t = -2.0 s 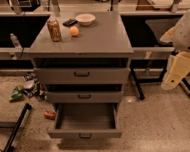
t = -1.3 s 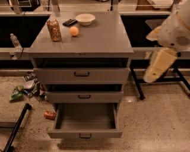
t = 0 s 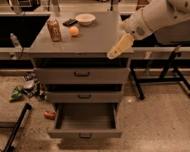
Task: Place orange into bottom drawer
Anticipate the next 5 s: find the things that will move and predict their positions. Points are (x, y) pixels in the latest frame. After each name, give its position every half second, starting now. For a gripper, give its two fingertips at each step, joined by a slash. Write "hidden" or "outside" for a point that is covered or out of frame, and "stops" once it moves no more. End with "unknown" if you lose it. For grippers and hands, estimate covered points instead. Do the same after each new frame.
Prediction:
orange: (74, 31) (74, 31) (74, 31) (74, 31) (74, 31) (74, 31) (74, 31) (74, 31) (75, 29) (87, 27) (99, 23)
robot gripper: (110, 57)/(119, 27) (101, 48)/(112, 22) (91, 38)/(105, 18) (80, 35)/(94, 20) (72, 34)/(84, 20) (70, 34)/(80, 23) (68, 35)/(75, 26) (70, 33)/(73, 28) (72, 32)/(75, 26) (83, 31)/(86, 23) (95, 28)/(99, 19)

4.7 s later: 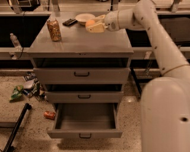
orange: (91, 25) (103, 23) (106, 39) (100, 63) (88, 86) (87, 90) (87, 103) (86, 115) (85, 118) (84, 118) (83, 119)
robot gripper: (87, 29)/(91, 21) (98, 27)/(103, 18) (101, 43)/(105, 34) (96, 67)/(99, 59) (84, 89)/(87, 83) (83, 93)/(86, 87) (83, 105)/(86, 100) (82, 116)/(85, 112) (81, 119)/(84, 116) (80, 119)/(83, 116) (79, 119)/(82, 118)

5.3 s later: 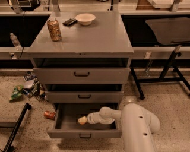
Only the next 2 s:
orange: (82, 121) (83, 123) (84, 125) (84, 126) (85, 127)
robot gripper: (78, 121)/(81, 119) (79, 122)/(82, 120) (78, 124)/(84, 121) (84, 124)/(86, 124) (90, 123)/(92, 124)

